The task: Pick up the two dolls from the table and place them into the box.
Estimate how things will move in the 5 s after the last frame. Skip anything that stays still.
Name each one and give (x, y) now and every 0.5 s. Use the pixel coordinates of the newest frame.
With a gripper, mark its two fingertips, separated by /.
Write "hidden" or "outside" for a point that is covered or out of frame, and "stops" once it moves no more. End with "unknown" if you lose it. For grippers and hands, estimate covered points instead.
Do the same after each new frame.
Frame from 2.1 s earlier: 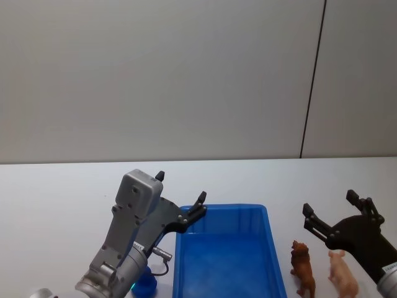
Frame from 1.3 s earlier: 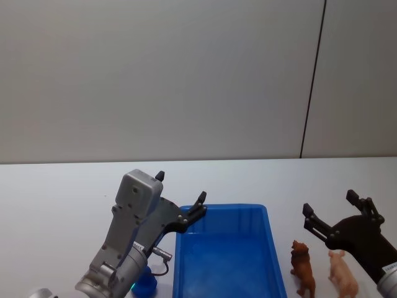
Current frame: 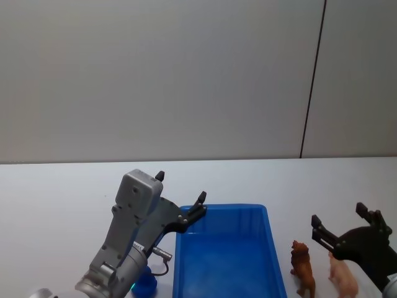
pink toy pig: (343, 276) (343, 276) (343, 276) (343, 276) (339, 258) (334, 241) (323, 224) (279, 218) (227, 253) (215, 253) (205, 253)
robot's right gripper: (314, 220)/(356, 207) (316, 245)/(356, 232) (322, 264)/(362, 253) (322, 278)/(361, 268) (326, 282)/(348, 276) (331, 265)/(347, 260) (316, 229)/(331, 224) (273, 219)/(287, 212) (223, 233)/(249, 217) (224, 231)/(259, 212) (256, 226)/(294, 210)

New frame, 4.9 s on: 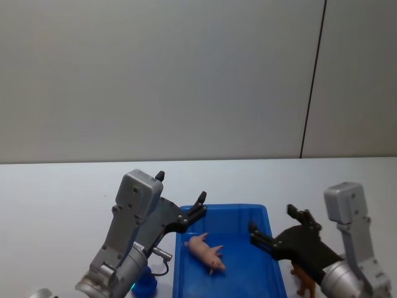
brown toy lion: (303, 269) (303, 269) (303, 269) (303, 269) (300, 266) (298, 247) (282, 220) (254, 234) (241, 271) stops
robot's right gripper: (251, 225)/(288, 209) (275, 240)/(313, 226) (284, 264)/(322, 251) (287, 278)/(318, 267) (294, 281)/(308, 276) (298, 264)/(309, 260) (282, 230)/(294, 225) (244, 227)/(260, 220) (236, 231)/(269, 218) (266, 224)/(304, 211) (280, 221)/(320, 209)

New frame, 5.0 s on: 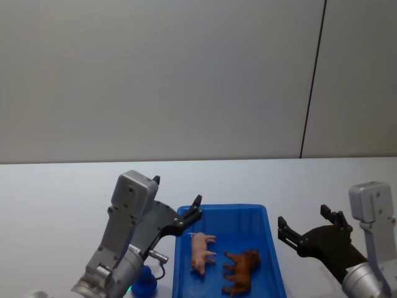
round blue toy: (144, 282) (144, 282) (144, 282) (144, 282) (144, 282) (144, 282) (146, 278) (151, 248) (172, 222) (206, 272) (214, 274)
robot's left gripper: (157, 179)/(196, 198) (135, 197)/(175, 211) (123, 219)/(162, 233) (119, 241)/(157, 255) (123, 255)/(159, 270) (134, 264)/(154, 272) (142, 263)/(151, 267) (147, 237)/(153, 239) (168, 210)/(172, 212) (198, 202)/(211, 209) (210, 199)/(238, 217)

